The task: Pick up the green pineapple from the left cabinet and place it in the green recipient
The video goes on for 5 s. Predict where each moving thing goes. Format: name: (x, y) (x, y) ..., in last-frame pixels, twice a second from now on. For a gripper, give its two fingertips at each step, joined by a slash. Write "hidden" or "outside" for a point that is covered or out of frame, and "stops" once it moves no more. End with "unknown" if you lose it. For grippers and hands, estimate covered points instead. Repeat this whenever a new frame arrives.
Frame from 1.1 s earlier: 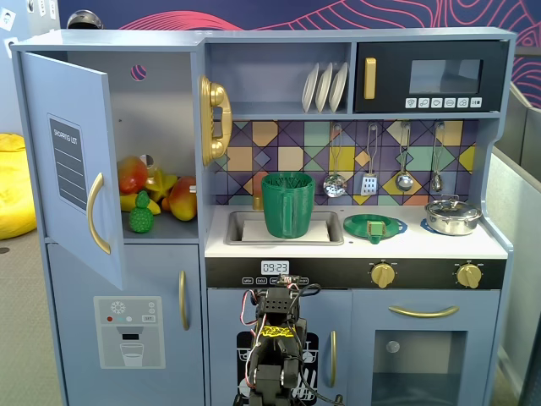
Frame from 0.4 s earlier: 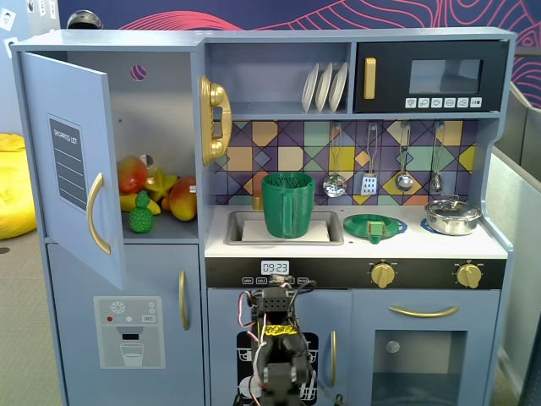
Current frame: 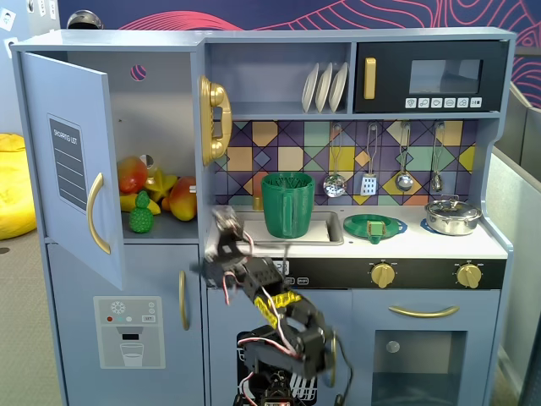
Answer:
green toy pineapple: (141, 214) (141, 214) (141, 214) (141, 214) (141, 214) (142, 214) (142, 214) (158, 209) (214, 194) (260, 179) (270, 167)
gripper: (206, 260)/(205, 252) (179, 217)/(179, 196) (168, 210)/(167, 189) (162, 208)/(158, 188) (157, 209)/(152, 189) (150, 206)/(145, 186) (147, 205)/(145, 199) (148, 198)/(144, 193) (221, 187)/(217, 181) (274, 163)/(272, 155) (291, 151)/(290, 144)

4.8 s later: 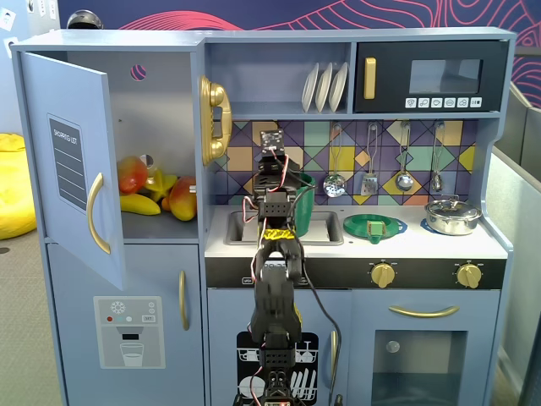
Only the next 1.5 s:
gripper: (283, 150)/(282, 143) (294, 151)/(293, 128) (290, 154)/(288, 130) (293, 275)/(293, 259)

